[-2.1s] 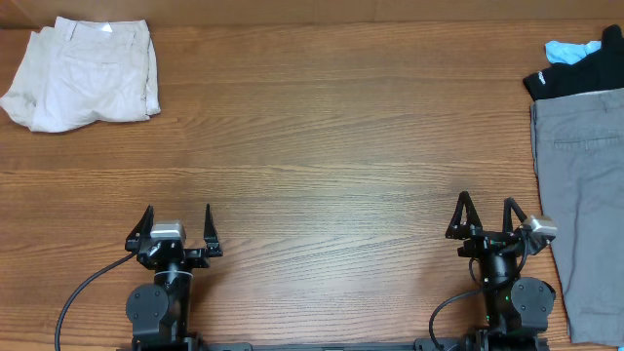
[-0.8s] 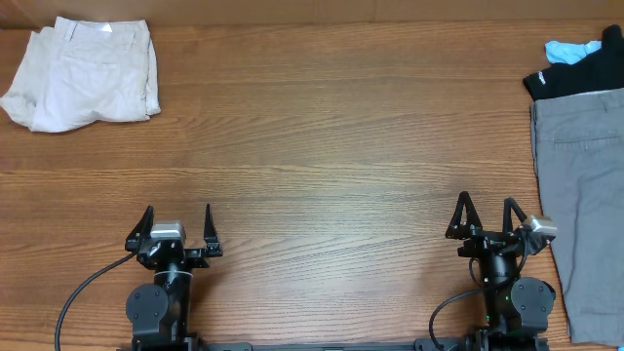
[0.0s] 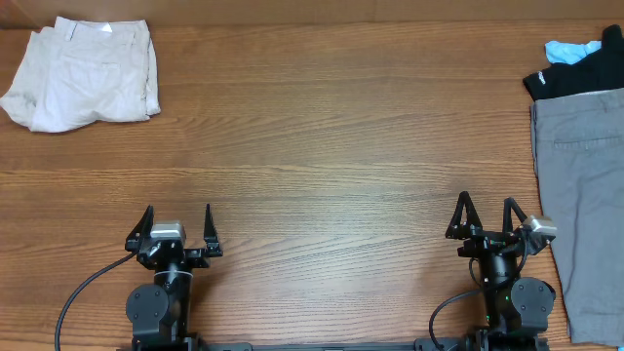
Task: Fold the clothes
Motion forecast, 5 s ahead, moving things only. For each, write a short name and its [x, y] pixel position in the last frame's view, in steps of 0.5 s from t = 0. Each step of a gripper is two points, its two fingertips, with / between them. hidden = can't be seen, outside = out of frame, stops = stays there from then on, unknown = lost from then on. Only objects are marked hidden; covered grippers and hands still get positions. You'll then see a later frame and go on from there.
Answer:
robot's right gripper: [464, 193]/[507, 200] [458, 194]/[485, 188] [464, 206]/[488, 184] [518, 101]/[570, 121] [490, 73]/[546, 81] [522, 82]/[577, 88] [511, 100]/[560, 104] [513, 121]/[558, 124] [519, 114]/[562, 118] [533, 116]/[577, 123] [530, 118]/[575, 124]

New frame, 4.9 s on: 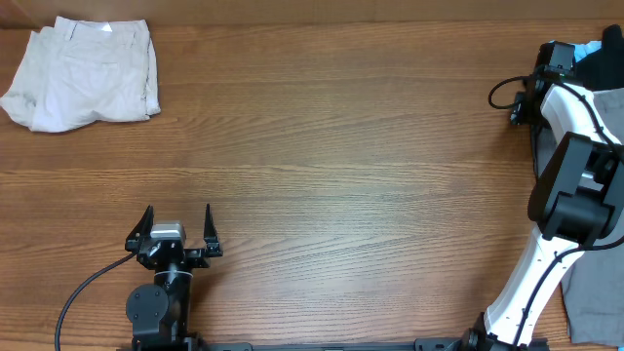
grey shorts: [597, 213] [597, 213] [597, 212] [591, 209] [554, 202] [485, 175] [375, 165] [330, 176] [323, 179] stops
robot's right gripper: [530, 118]/[575, 124] [537, 121]/[552, 123] [546, 121]/[546, 121] [543, 104]/[543, 104] [460, 83]/[460, 83] [375, 80]/[375, 80] [244, 140]/[244, 140] [208, 183]/[209, 182] [218, 160]/[246, 152] [390, 121]/[406, 126] [427, 153]/[432, 155]

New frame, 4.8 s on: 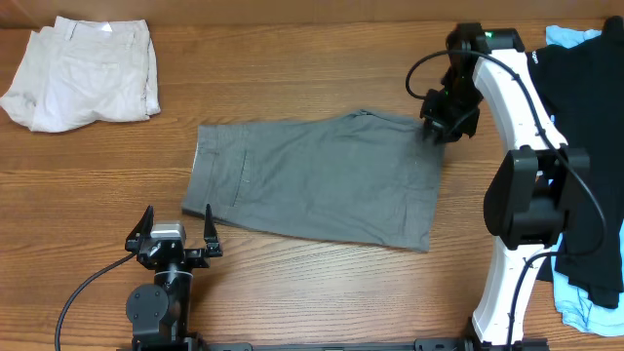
grey shorts: [323, 179] [322, 177] [323, 171] [324, 168] stops
robot's right gripper: [425, 140]/[434, 143] [421, 154]/[425, 156] [417, 136]/[419, 137] [420, 120]/[424, 122] [434, 94]/[442, 97] [422, 134]/[429, 137] [418, 131]/[424, 134] [415, 127]/[423, 131] [419, 90]/[461, 111] [443, 113]/[490, 138] [474, 123]/[524, 156]

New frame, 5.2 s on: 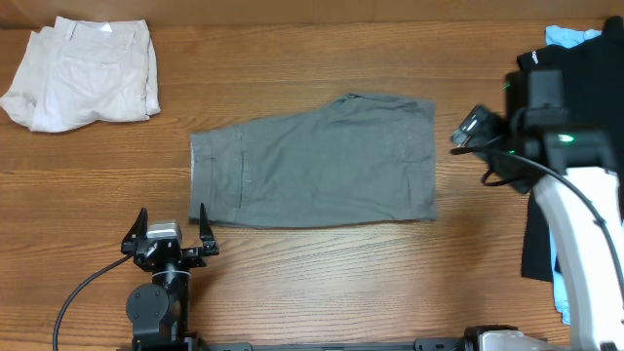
grey shorts: [323, 165] [323, 165] [323, 165] [323, 165] [323, 165] [323, 165] [323, 165] [323, 165] [318, 165] [302, 166] [283, 159]
robot's left gripper: [147, 210]/[201, 205] [162, 202]/[215, 203] [168, 181]/[218, 178] [155, 168]/[199, 159] [173, 177]/[208, 167] [187, 168]/[218, 161] [200, 165]/[230, 160] [200, 165]/[230, 160] [215, 168]/[216, 168] [189, 179]/[190, 178] [179, 139]/[181, 139]
robot's right gripper: [463, 135]/[507, 167] [457, 139]/[497, 173] [457, 138]/[496, 171] [457, 139]/[497, 172] [457, 137]/[497, 171] [457, 138]/[496, 171] [456, 138]/[495, 171] [456, 138]/[495, 171] [456, 138]/[495, 171] [455, 139]/[488, 167] [434, 157]/[437, 160]

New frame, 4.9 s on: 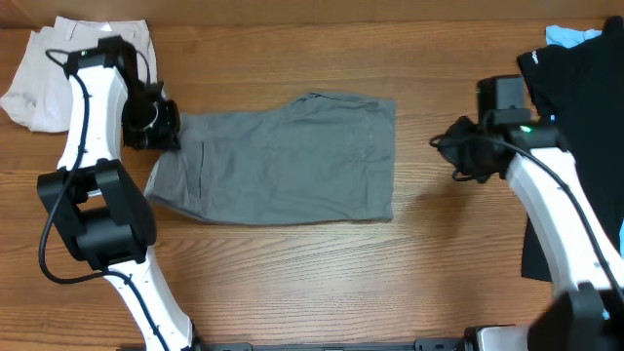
grey shorts: [283, 161] [282, 150] [284, 143] [303, 143] [331, 144] [334, 141] [330, 136] [309, 135] [269, 132] [237, 125] [245, 122]
robot's left gripper: [177, 146]/[179, 146] [192, 113]/[194, 113] [205, 95]/[206, 95] [250, 94]/[251, 93] [316, 89]/[317, 89] [336, 84]/[337, 84] [335, 87]/[336, 87] [228, 98]/[229, 97] [195, 99]/[197, 99] [174, 90]/[175, 89] [188, 76]/[189, 76]
robot's right gripper: [445, 152]/[448, 155] [391, 168]/[394, 170] [382, 166]/[386, 168] [377, 165]/[377, 165] [376, 173]/[376, 173] [384, 176]/[385, 176] [390, 181]/[392, 182] [392, 170]/[395, 172] [389, 158]/[396, 160] [377, 152]/[384, 155] [356, 160]/[362, 162]

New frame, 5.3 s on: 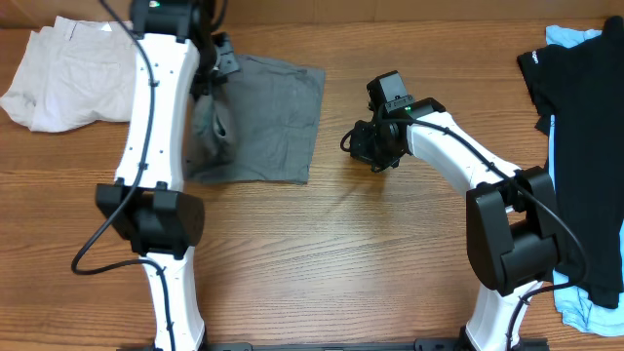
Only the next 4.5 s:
robot's left gripper: [217, 80]/[218, 79] [258, 85]/[260, 84] [271, 100]/[279, 99] [281, 102]/[293, 101] [246, 118]/[246, 118] [219, 136]/[219, 136] [226, 156]/[226, 156] [214, 165]/[214, 165] [201, 169]/[201, 169] [203, 88]/[203, 88]
robot's right gripper: [353, 155]/[359, 157] [350, 156]/[356, 158] [351, 156]/[356, 158] [351, 156]/[357, 158] [346, 141]/[346, 141] [307, 135]/[308, 135] [297, 156]/[298, 157] [319, 165]/[319, 165] [336, 149]/[336, 149] [304, 83]/[310, 85]

